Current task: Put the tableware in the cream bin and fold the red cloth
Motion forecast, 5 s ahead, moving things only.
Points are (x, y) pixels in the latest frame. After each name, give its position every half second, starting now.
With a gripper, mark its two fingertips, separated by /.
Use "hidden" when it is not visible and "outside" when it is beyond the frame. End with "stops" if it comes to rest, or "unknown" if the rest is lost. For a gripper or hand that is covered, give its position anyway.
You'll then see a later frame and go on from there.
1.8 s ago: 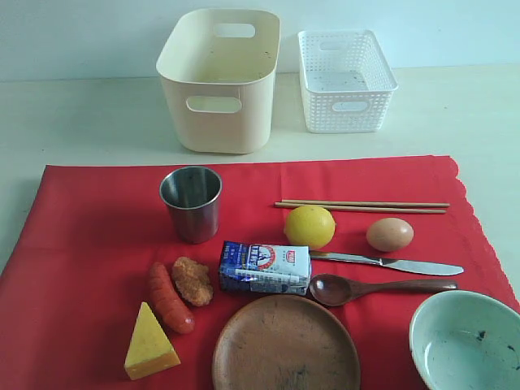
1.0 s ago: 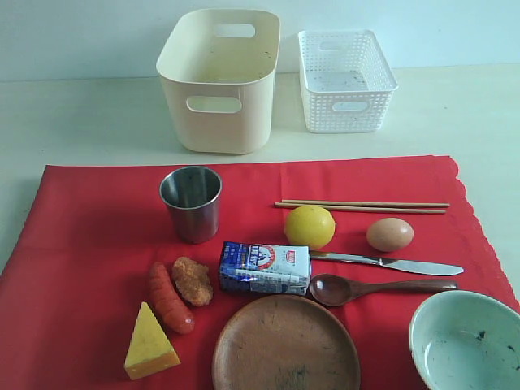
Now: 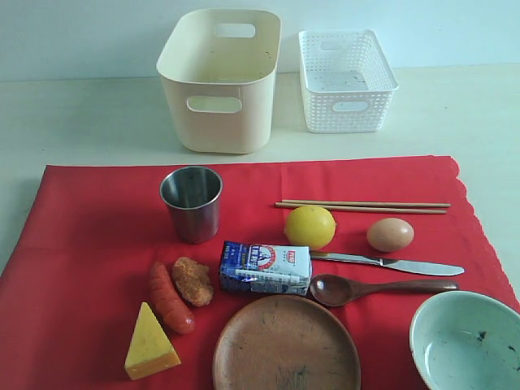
brown egg: (390, 234) (390, 234) (390, 234) (391, 229) (397, 203) (404, 177) (399, 129) (363, 77) hidden hidden (327, 91)
robot's right gripper: outside outside (461, 195)/(467, 196) (370, 224)/(418, 212) (366, 248)/(408, 229) (368, 221)/(404, 209) (367, 142)/(408, 132) (340, 78)/(377, 71) (322, 76)/(355, 71) (318, 73)/(358, 69) (314, 67)/(343, 65)

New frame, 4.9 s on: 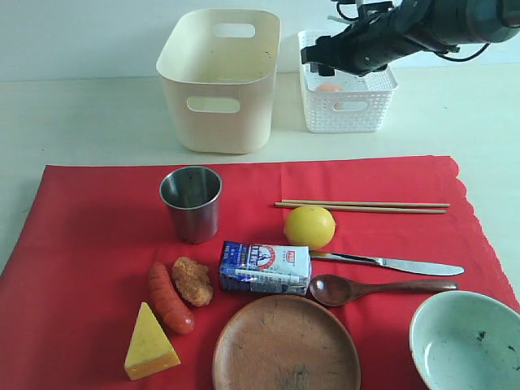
brown egg: (328, 93) (323, 84) (318, 80) stops
blue and white milk carton: (265, 268) (265, 268) (265, 268) (265, 268) (265, 268) (265, 268) (265, 268) (265, 268) (265, 268) (271, 265) (269, 239)
robot's right gripper: (313, 68)/(349, 65) (326, 76)/(330, 75) (354, 107)/(354, 107) (289, 177)/(289, 177) (260, 252)/(260, 251) (224, 271)/(264, 238) (234, 282)/(274, 239) (239, 284)/(277, 235) (231, 291)/(269, 233) (247, 281)/(265, 245) (240, 257)/(258, 221)

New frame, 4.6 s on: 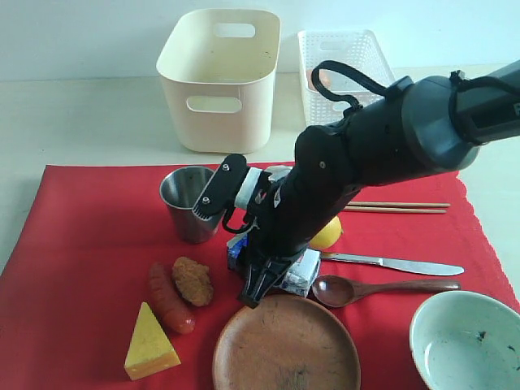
brown egg: (318, 80) (318, 80) hidden hidden hidden hidden (321, 67) (325, 67) hidden (325, 67) (325, 67)
blue and white milk carton: (273, 264) (268, 232) (292, 166) (313, 112) (318, 101) (323, 89) (326, 83) stops
yellow lemon: (317, 228) (316, 227) (316, 227) (316, 227) (316, 227) (316, 227) (316, 227) (316, 227) (316, 227) (316, 227) (309, 213)
robot's right gripper: (247, 280)/(264, 244) (237, 248)/(256, 211) (245, 178)/(272, 149) (289, 102)/(321, 84) (326, 42)/(359, 36) (321, 44)/(351, 43) (311, 29)/(360, 34) (327, 41)/(345, 41) (309, 132)/(310, 132) (277, 243)/(313, 221) (278, 241)/(325, 208)

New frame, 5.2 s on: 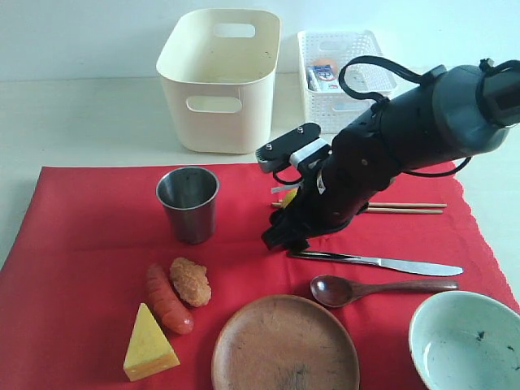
yellow lemon: (305, 208) (298, 204) (293, 162) (324, 113) (352, 58) (344, 44) (340, 79) (348, 90) (360, 94) hidden hidden
robot's right gripper: (282, 244)/(326, 217) (287, 236)/(318, 217) (277, 197)/(313, 181) (292, 154)/(329, 142) (337, 93)/(375, 88) (326, 67)/(359, 64) (316, 67)/(360, 62) (316, 73)/(366, 67) (359, 34)/(371, 32) (291, 120)/(292, 120) (193, 251)/(202, 246)

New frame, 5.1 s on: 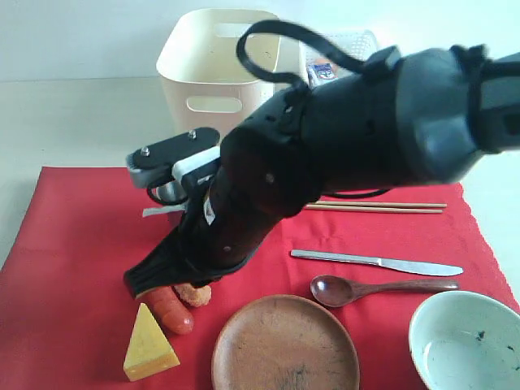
fried chicken nugget: (190, 282) (190, 282) (200, 276) (202, 264) (253, 201) (303, 138) (346, 89) (361, 75) (351, 84) (342, 92) (338, 96)
robot's right gripper: (184, 274)/(205, 262) (165, 294)/(202, 271) (186, 300)/(216, 273) (188, 287)/(214, 264) (166, 203)/(197, 181) (261, 126)/(291, 113) (329, 104)/(357, 97) (328, 61)/(353, 59) (317, 74)/(356, 73) (334, 61)/(383, 58) (380, 49)/(382, 49)

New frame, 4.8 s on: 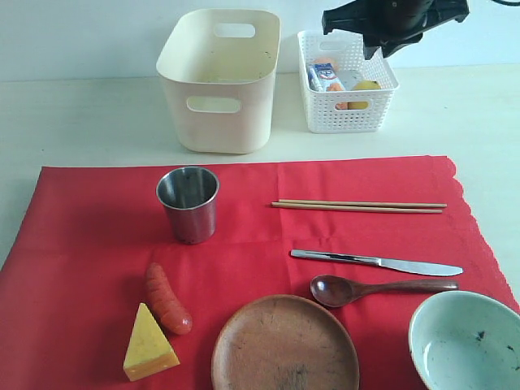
red sausage: (167, 300) (167, 300) (167, 300) (168, 296) (170, 289) (189, 251) (220, 191) (251, 131) (331, 71) (358, 51) (341, 61)
robot's right gripper: (364, 53)/(384, 51) (345, 93)/(345, 93) (217, 211)/(217, 211) (149, 290)/(188, 270) (135, 295)/(172, 273) (137, 270)/(163, 253) (118, 206)/(149, 190) (213, 121)/(240, 111) (308, 57)/(333, 52) (341, 34)/(363, 32) (325, 45)/(346, 44)

